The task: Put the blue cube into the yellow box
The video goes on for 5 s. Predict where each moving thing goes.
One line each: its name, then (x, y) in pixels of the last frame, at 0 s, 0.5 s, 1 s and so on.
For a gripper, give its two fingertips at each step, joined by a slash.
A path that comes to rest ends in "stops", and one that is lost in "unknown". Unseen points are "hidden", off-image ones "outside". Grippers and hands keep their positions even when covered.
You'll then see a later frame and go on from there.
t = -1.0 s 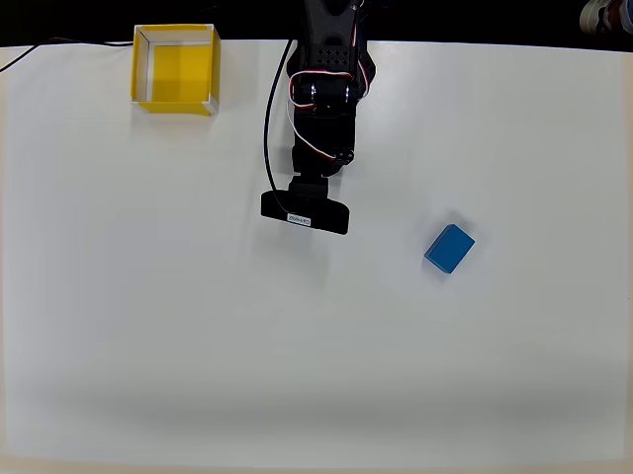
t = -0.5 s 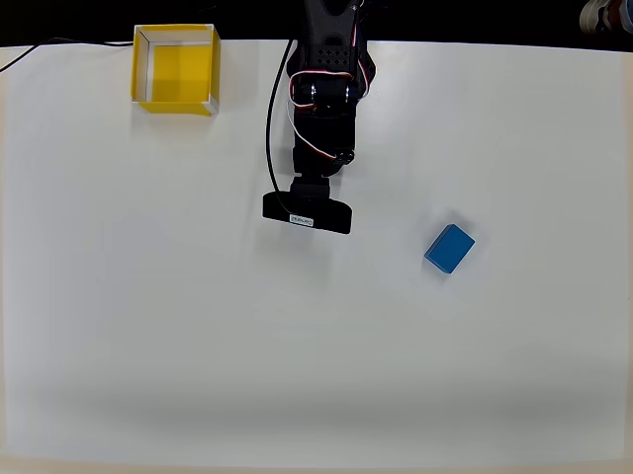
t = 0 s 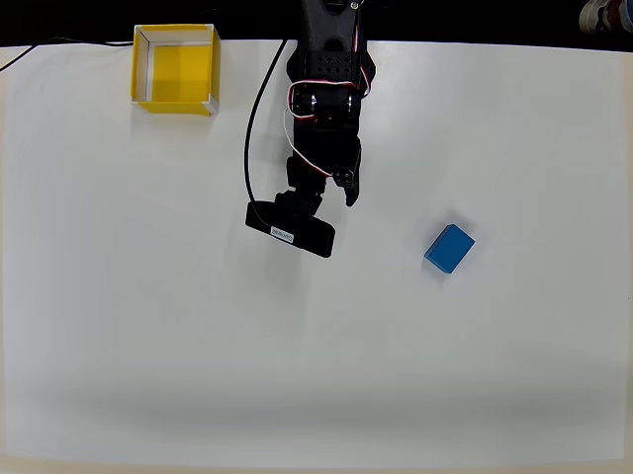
blue cube: (449, 249) (449, 249) (449, 249) (449, 249) (449, 249) hidden hidden (358, 286) (217, 248) (134, 176) (114, 90)
gripper: (319, 198)/(339, 203) (343, 233)/(389, 257) (386, 252)/(432, 284) (412, 243)/(456, 273) (428, 233)/(470, 261) (430, 236)/(461, 257) (430, 237)/(450, 250) (370, 267)/(392, 282) (204, 259)/(220, 281) (107, 148)/(112, 174) (118, 78)/(116, 104)

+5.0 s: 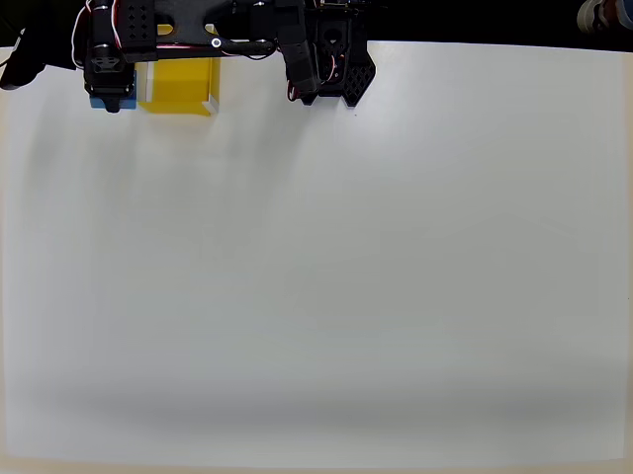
blue cube: (114, 90) (146, 75) (146, 67) (164, 67) (176, 69) (170, 80) stops
gripper: (118, 78)/(116, 104) (152, 64)/(148, 90) (152, 56)/(147, 81) (175, 55)/(170, 79) (182, 57)/(178, 81) (184, 51)/(180, 84) (177, 43)/(177, 43) (188, 158)/(188, 158) (311, 217)/(311, 217) (333, 188)/(333, 188) (326, 176)/(326, 176)

